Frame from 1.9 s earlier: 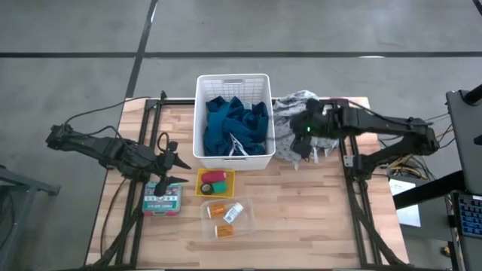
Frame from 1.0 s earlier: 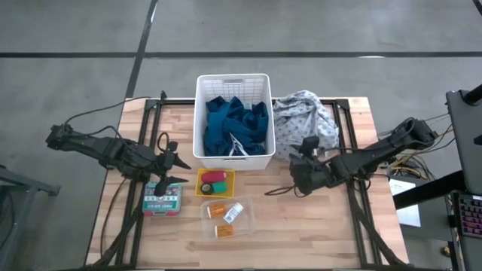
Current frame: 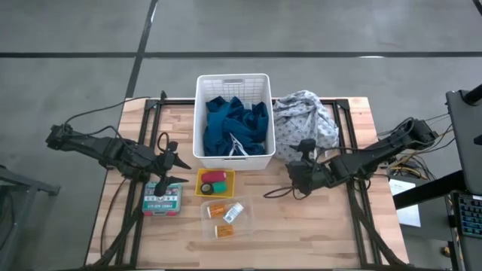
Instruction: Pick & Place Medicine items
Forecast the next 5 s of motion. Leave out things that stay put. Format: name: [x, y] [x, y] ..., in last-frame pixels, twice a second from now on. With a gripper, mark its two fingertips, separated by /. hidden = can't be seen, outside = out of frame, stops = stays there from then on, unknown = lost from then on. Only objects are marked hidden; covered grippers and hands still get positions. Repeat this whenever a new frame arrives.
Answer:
grey patterned hospital gown: [303, 126] [303, 126] [303, 126] [303, 125] [304, 124] [304, 123] [304, 123] [304, 123] [304, 123] [304, 119] [305, 114]
robot's right gripper: [286, 163]/[289, 146] [287, 164]/[290, 147] [293, 152]/[296, 136] [295, 149]/[298, 132] [298, 150]/[303, 134] [300, 154]/[306, 139] [299, 152]/[305, 139] [302, 147]/[304, 142] [303, 144]/[303, 143] [301, 138]/[301, 137] [305, 122]/[305, 121]

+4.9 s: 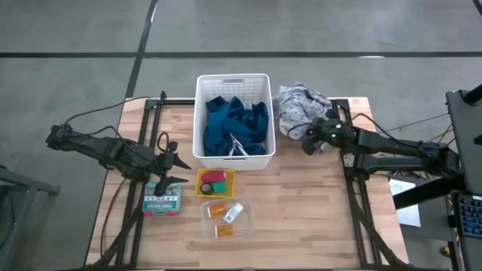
grey patterned hospital gown: [304, 115] [307, 110] [314, 95] [317, 71] [307, 57] [281, 64] [250, 81] [254, 108] [256, 118] [257, 121] [259, 122]
robot's right gripper: [303, 125]/[304, 124] [310, 108]/[311, 107] [323, 87]/[324, 86] [330, 51]/[331, 50] [313, 23]/[315, 22] [288, 22]/[289, 20] [248, 52]/[248, 50] [242, 95]/[242, 94] [245, 110]/[245, 109] [248, 121]/[249, 120] [248, 125]/[248, 124]

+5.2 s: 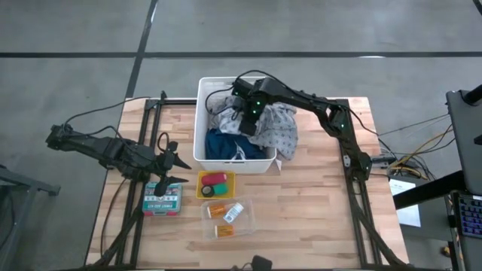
robot's right gripper: [247, 125]/[248, 122] [244, 125]/[247, 117] [243, 125]/[247, 113] [239, 117]/[244, 104] [241, 112]/[245, 97] [255, 120]/[257, 102] [262, 137]/[263, 117] [278, 144]/[280, 124] [293, 150]/[296, 132] [298, 159]/[301, 144] [295, 158]/[299, 144]

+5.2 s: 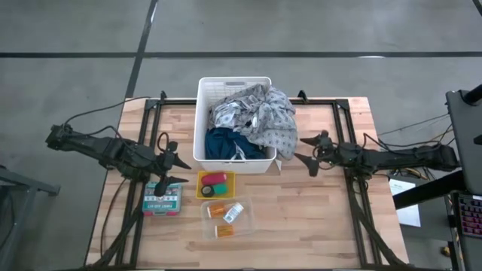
grey patterned hospital gown: [259, 119] [259, 119] [258, 118] [257, 116] [256, 116] [256, 116] [256, 116] [259, 112] [250, 107] [240, 102] [239, 105]
robot's right gripper: [294, 153]/[299, 140] [289, 159]/[293, 145] [277, 160]/[282, 145] [271, 153]/[278, 139] [270, 150]/[276, 139] [271, 146]/[274, 141] [274, 139]/[274, 139] [283, 115]/[283, 115] [277, 94]/[277, 94] [242, 86]/[242, 86] [226, 94]/[226, 94]

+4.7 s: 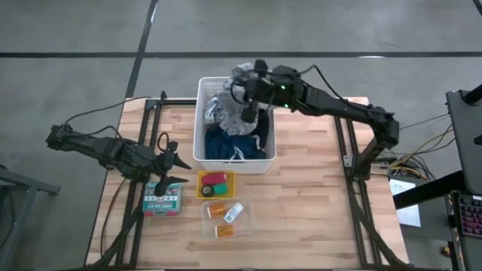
grey patterned hospital gown: [236, 102] [241, 108] [242, 116] stops
robot's right gripper: [231, 87]/[231, 87] [228, 102]/[228, 102] [229, 128]/[229, 128] [232, 133]/[232, 133] [232, 134]/[232, 134] [231, 135]/[232, 132] [230, 140]/[233, 129] [235, 140]/[237, 127] [238, 127]/[240, 113] [239, 126]/[240, 112] [245, 125]/[246, 111]

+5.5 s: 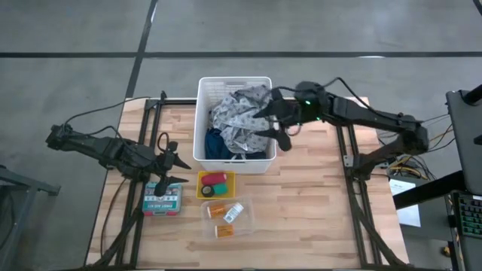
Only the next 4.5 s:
robot's right gripper: [254, 133]/[253, 118] [283, 141]/[282, 126] [305, 147]/[304, 131] [316, 143]/[318, 128] [313, 147]/[314, 133] [309, 148]/[311, 134] [306, 151]/[308, 137] stops

